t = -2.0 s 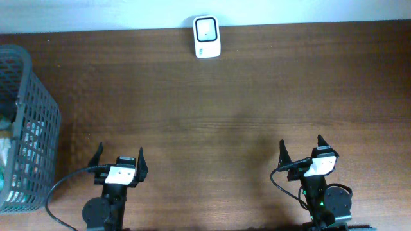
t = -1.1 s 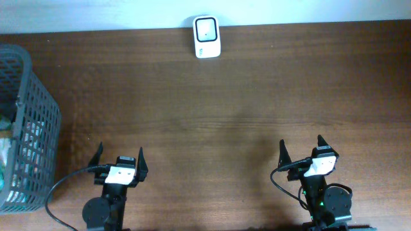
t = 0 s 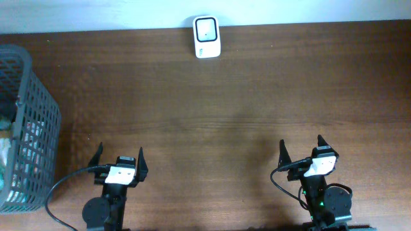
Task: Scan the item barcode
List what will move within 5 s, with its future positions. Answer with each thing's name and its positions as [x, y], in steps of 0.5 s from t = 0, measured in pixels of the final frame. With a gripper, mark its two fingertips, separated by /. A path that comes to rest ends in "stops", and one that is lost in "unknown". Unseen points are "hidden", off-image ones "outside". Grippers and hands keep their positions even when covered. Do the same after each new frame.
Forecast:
robot's left gripper: [102, 143]/[138, 146] [102, 143]/[138, 146] [102, 143]/[138, 146] [101, 144]/[137, 146] [94, 142]/[132, 143] [80, 118]/[123, 120] [93, 60]/[133, 74] [110, 63]/[145, 75] [2, 57]/[49, 43] outside outside

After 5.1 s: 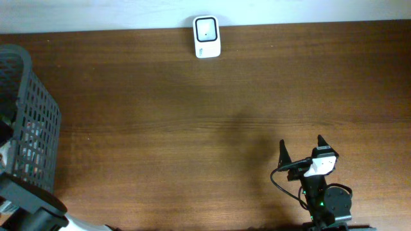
white tube with gold cap: [3, 151] hidden hidden [2, 148] hidden [27, 64] [110, 80] [154, 100] [184, 121] [193, 126] [193, 126]
small teal wipes pack: hidden hidden hidden hidden hidden [17, 78] [131, 107] [161, 112] stops
robot's left gripper: outside/[3, 137] outside/[10, 151] [2, 165]/[6, 163] outside outside outside [116, 73]/[119, 73] [157, 106]/[159, 106] [184, 112]/[187, 112] [184, 82]/[214, 88] [19, 60]/[59, 39]

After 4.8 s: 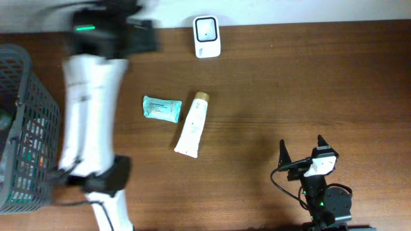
jar with green lid: [3, 119] [3, 119] [3, 119] [3, 119] hidden hidden hidden hidden [19, 26] [149, 42] [228, 83]
robot's left gripper: [96, 43]/[137, 34] outside/[3, 58] outside outside outside outside/[3, 107] outside outside outside [143, 29]/[165, 34] [224, 73]/[240, 82]

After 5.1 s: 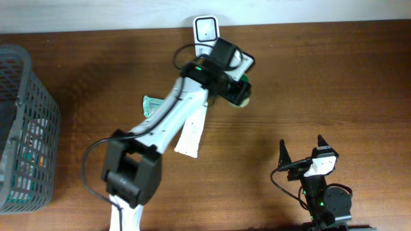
jar with green lid: [240, 92] [252, 106] [254, 109] stops
green and white 3M pouch: [14, 158] [14, 158] [14, 158] [14, 158] [14, 158] [16, 158] [22, 157] [21, 153] [20, 150] [10, 127] [48, 65]
robot's left gripper: [231, 79]/[247, 88] [248, 95]/[263, 106] [244, 87]/[267, 103] [73, 30]/[119, 29] outside outside/[15, 111] [5, 138]/[40, 128] [28, 138]/[52, 135] [28, 132]/[28, 132] outside outside

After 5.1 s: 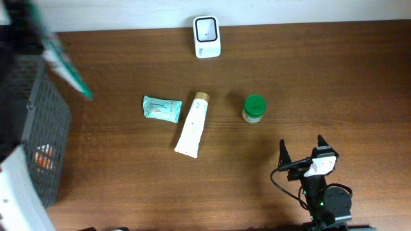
green and white 3M pouch: [58, 51] [125, 103] [126, 122] [125, 130] stops
robot's left gripper: outside [123, 76]/[123, 76] [127, 97]/[127, 97] [116, 98]/[146, 98] [64, 46]/[105, 39] outside outside/[12, 134] [25, 154]/[41, 139] [35, 151]/[42, 145] [29, 153]/[41, 143] [42, 155]/[42, 155]

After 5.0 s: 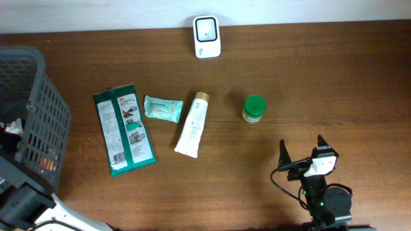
small orange packet: [48, 161] hidden hidden [187, 79] [224, 111] [225, 116] stops
robot's left gripper: [42, 155]/[42, 155] outside [64, 36]/[64, 36] [196, 67]/[196, 67] [227, 97]/[227, 97] [215, 96]/[229, 97] [148, 36]/[176, 36] [114, 29]/[144, 31] [104, 29]/[136, 31] stops
robot's right gripper: [279, 143]/[313, 139] [279, 143]/[313, 139] [279, 143]/[313, 139] [279, 143]/[313, 139] [279, 143]/[313, 139] [279, 143]/[313, 139] [279, 143]/[313, 139] [278, 144]/[311, 138] [272, 147]/[305, 138] [267, 116]/[301, 108] [248, 94]/[275, 92]

